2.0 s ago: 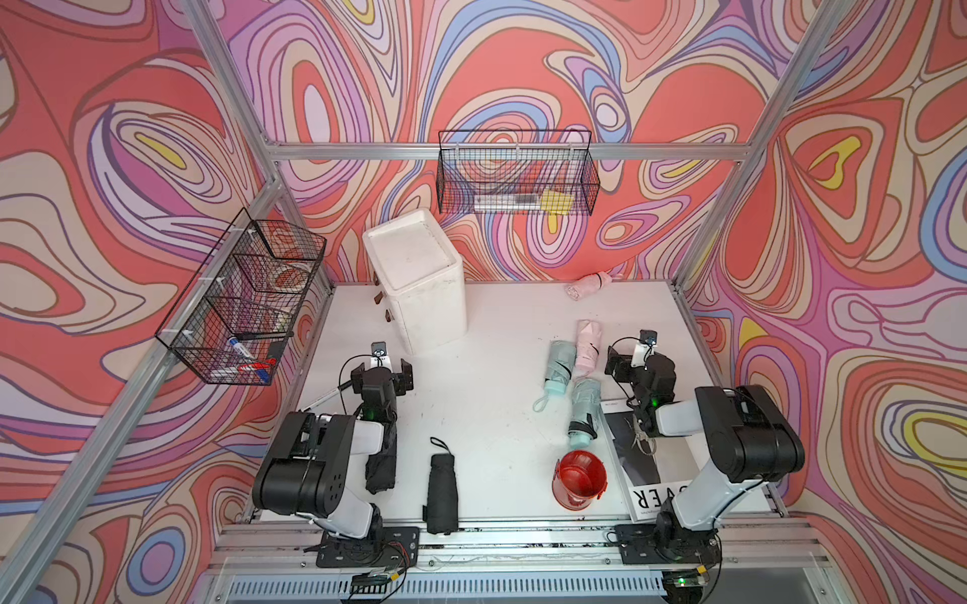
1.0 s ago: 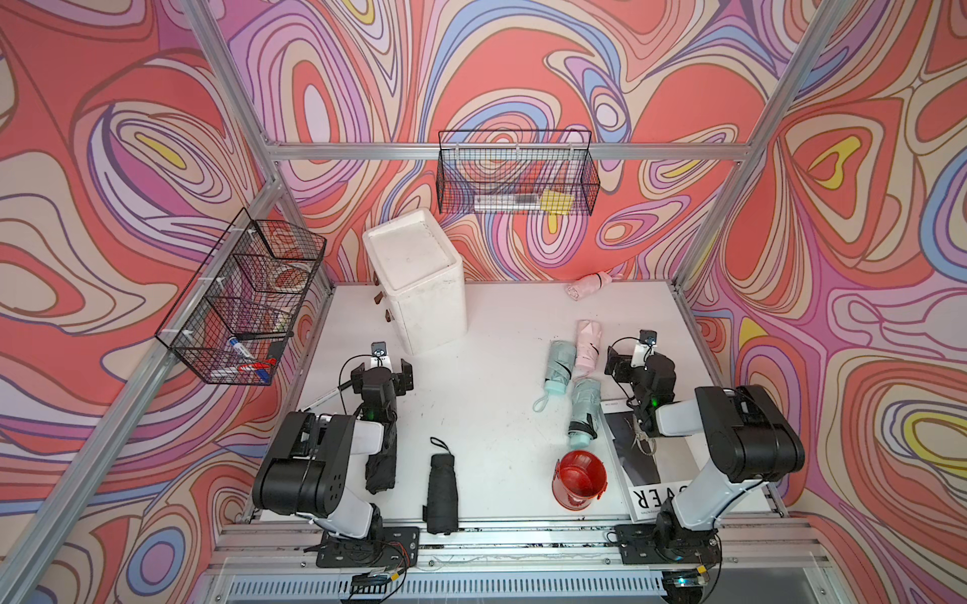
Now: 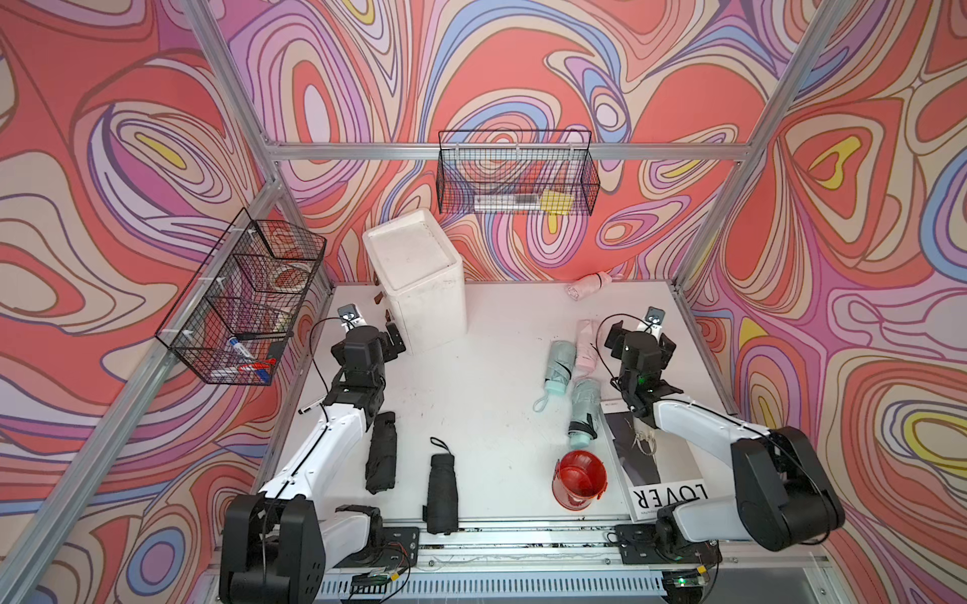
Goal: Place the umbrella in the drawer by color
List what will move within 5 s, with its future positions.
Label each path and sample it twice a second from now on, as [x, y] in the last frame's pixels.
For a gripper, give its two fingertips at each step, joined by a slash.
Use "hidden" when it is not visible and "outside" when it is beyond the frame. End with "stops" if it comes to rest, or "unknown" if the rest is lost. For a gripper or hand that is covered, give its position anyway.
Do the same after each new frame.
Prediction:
white drawer cabinet: [419, 282] [419, 282] [419, 282] [428, 287] [446, 299] [457, 304] stops
robot's left gripper: [350, 339]/[389, 325] [375, 319]/[405, 298] [400, 254]/[432, 244] [446, 266]/[474, 265] [497, 279]/[526, 280] [455, 274]/[495, 281] [398, 248]/[433, 253] [411, 249]/[436, 256] [420, 254]/[421, 254] [408, 253]/[434, 257] [410, 253]/[430, 256]
robot's right gripper: [621, 323]/[660, 336] [606, 345]/[639, 358] [593, 349]/[623, 359] [590, 352]/[620, 361] [589, 352]/[619, 361] [572, 349]/[602, 356] [558, 345]/[588, 345] [564, 349]/[595, 347] [567, 351]/[596, 349] [567, 355]/[595, 352] [562, 358]/[591, 355]

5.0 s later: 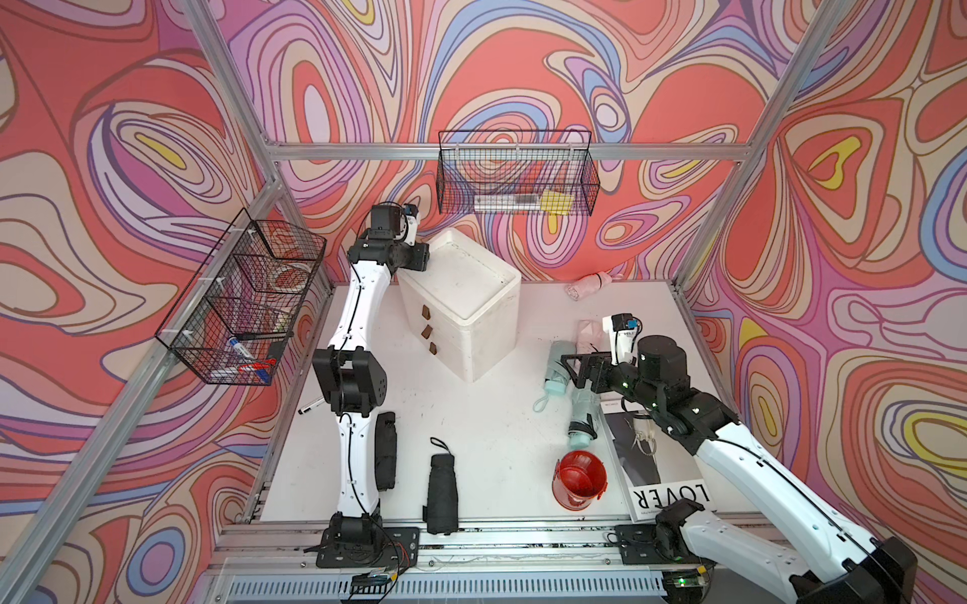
white drawer cabinet: [461, 304] [464, 307] [469, 314] [473, 323] [465, 319] [460, 315] [459, 314] [470, 312] [483, 310] stops
robot's left gripper: [410, 252]/[430, 256] [421, 256]/[430, 257] [411, 293]/[418, 291] [411, 327]/[418, 324] [406, 326]/[412, 322] [404, 322]/[411, 318] [403, 321]/[410, 317] [409, 312]/[416, 308] [424, 299]/[431, 297] [423, 297]/[430, 296] [415, 293]/[441, 290]
robot's right gripper: [562, 358]/[591, 355] [578, 362]/[608, 360] [566, 368]/[593, 368] [502, 364]/[524, 356] [476, 345]/[492, 337] [473, 336]/[483, 332] [479, 334]/[480, 334] [506, 357]/[507, 357] [514, 372]/[514, 372] [510, 385]/[525, 381] [566, 337]/[591, 336]

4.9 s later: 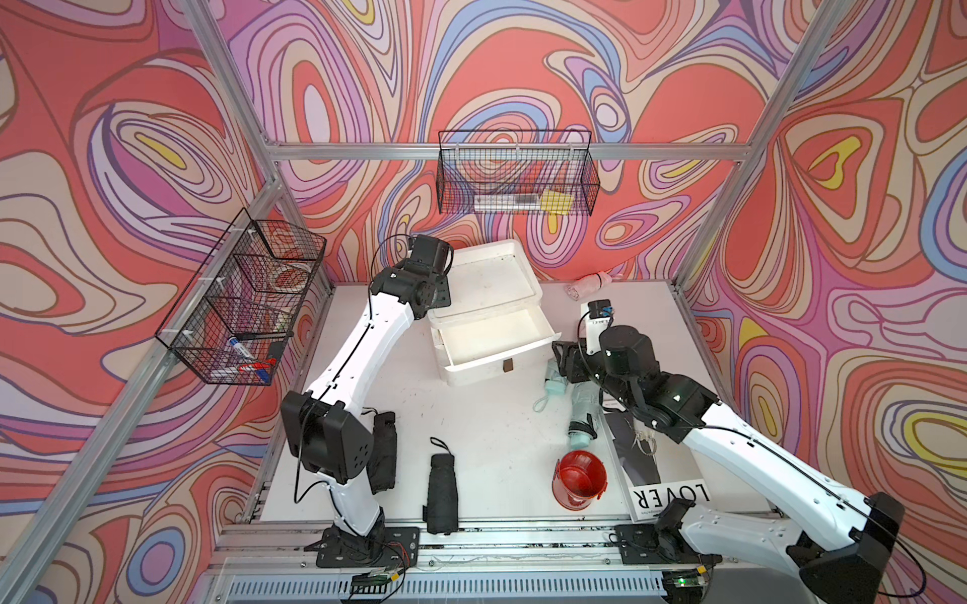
mint umbrella with black band: [585, 411] [585, 411] [585, 411] [585, 404] [587, 371] [577, 357] [556, 376] [549, 394] [551, 395] [500, 347] [485, 319]
robot's left gripper: [416, 295]/[439, 292] [402, 319]/[444, 317] [415, 327]/[454, 325] [421, 328]/[458, 325] [438, 328]/[472, 328] [494, 333]/[522, 350] [521, 342]/[543, 365] [531, 351]/[546, 370] [541, 363]/[544, 367] [488, 319]/[495, 322] [461, 288]/[469, 288]
robot's right gripper: [554, 344]/[579, 341] [580, 350]/[603, 354] [584, 397]/[605, 401] [580, 394]/[585, 395] [602, 347]/[609, 348] [565, 337]/[568, 335] [549, 357]/[550, 352] [537, 375]/[538, 370] [541, 380]/[542, 373] [555, 357]/[573, 340] [568, 346]/[592, 336]

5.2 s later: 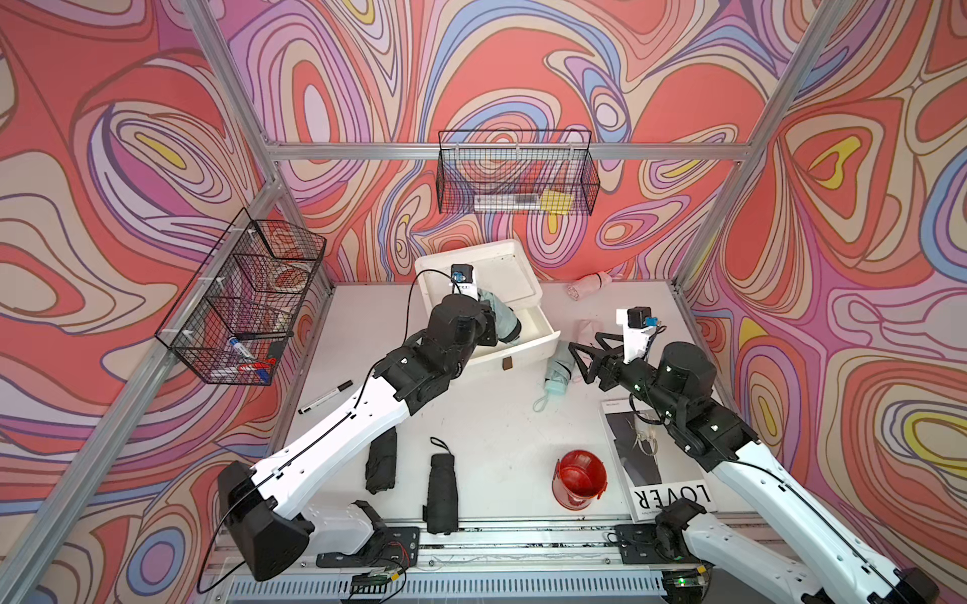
mint umbrella with black band: [496, 317] [504, 332] [504, 340] [502, 341] [502, 341] [502, 341] [502, 341] [502, 341] hidden hidden [502, 341]
mint umbrella with wrist loop: [559, 367] [559, 367] [559, 367] [559, 367] [560, 369] [575, 362] [580, 337] [549, 328] [528, 343] [510, 330] [497, 316]
robot's left gripper: [481, 302]/[489, 303] [494, 321]/[515, 319] [441, 314]/[487, 319] [407, 335]/[455, 347] [398, 334]/[447, 345] [404, 335]/[452, 346] [451, 334]/[493, 351] [465, 323]/[500, 333] [495, 335]/[515, 342] [484, 322]/[492, 324] [486, 312]/[494, 313]
robot's right gripper: [570, 345]/[595, 336] [563, 347]/[589, 344] [559, 359]/[586, 363] [552, 373]/[575, 382] [549, 369]/[565, 375] [576, 374]/[578, 375] [625, 324]/[628, 325] [559, 342]/[560, 340] [542, 350]/[542, 347] [552, 348]/[568, 326] [566, 359]/[586, 342]

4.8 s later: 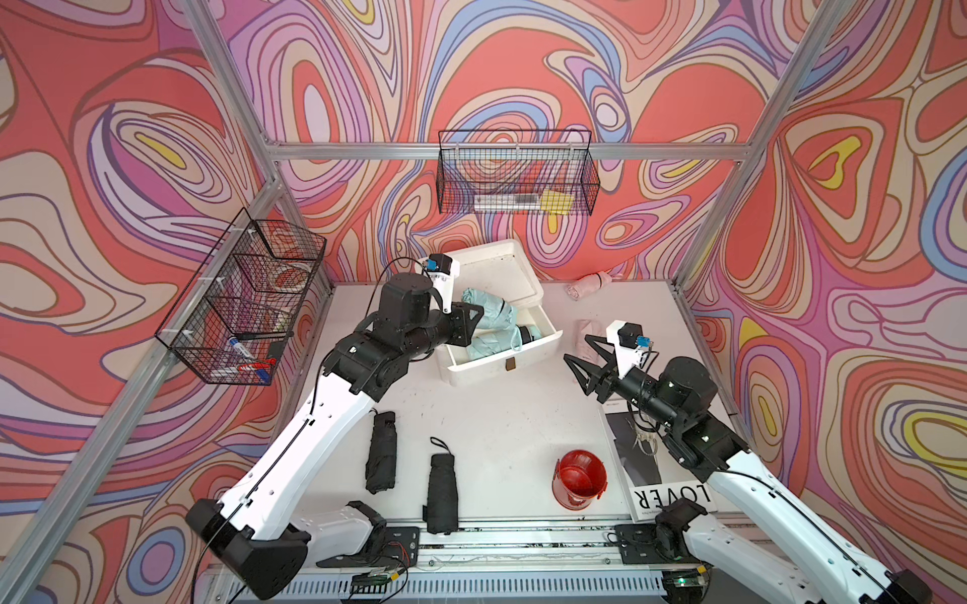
mint umbrella with wrist loop: [488, 311] [511, 325] [493, 320] [489, 322] [489, 322] [489, 322] [489, 322] [489, 322] [489, 322] [489, 322] hidden
robot's left gripper: [473, 310]/[482, 310] [500, 324]/[508, 324] [483, 314]/[493, 315] [490, 329]/[499, 330] [470, 332]/[502, 330] [464, 335]/[492, 333] [479, 328]/[504, 326] [402, 268]/[444, 258] [406, 278]/[435, 275] [417, 285]/[424, 284] [418, 285]/[425, 283]
robot's right gripper: [565, 356]/[585, 338] [568, 357]/[588, 341] [567, 358]/[587, 341] [567, 358]/[587, 342] [565, 355]/[585, 341] [557, 350]/[577, 344] [553, 355]/[571, 350] [523, 368]/[540, 360] [506, 372]/[523, 366] [487, 354]/[505, 349] [462, 326]/[481, 320]

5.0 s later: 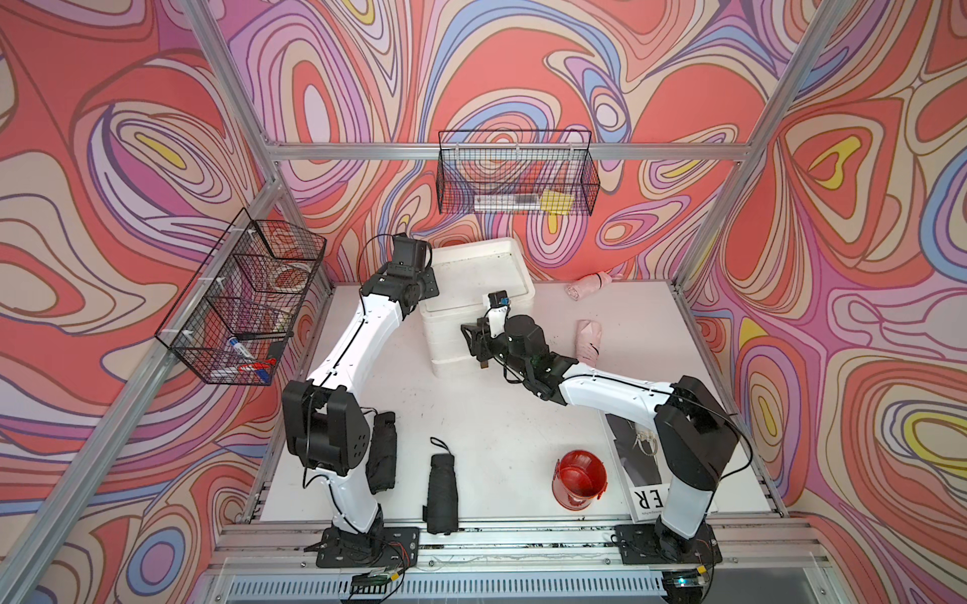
white drawer cabinet: [476, 304] [482, 310] [483, 311] [483, 311] [483, 311] [486, 313] [486, 314] [487, 317] [490, 322] stops
robot's left gripper: [418, 285]/[425, 283] [422, 291]/[430, 289] [425, 292]/[432, 289] [425, 292]/[432, 289] [425, 292]/[433, 289] [424, 289]/[452, 281] [425, 367]/[460, 363] [425, 352]/[460, 345] [429, 352]/[463, 346] [432, 353]/[466, 347] [411, 361]/[447, 351]
robot's right gripper: [462, 326]/[481, 320] [479, 357]/[497, 352] [481, 359]/[495, 356] [482, 358]/[494, 356] [486, 354]/[487, 354] [495, 360]/[496, 359] [497, 365]/[498, 365] [502, 375]/[503, 374] [505, 400]/[506, 400] [506, 408]/[516, 404] [512, 408]/[529, 394]

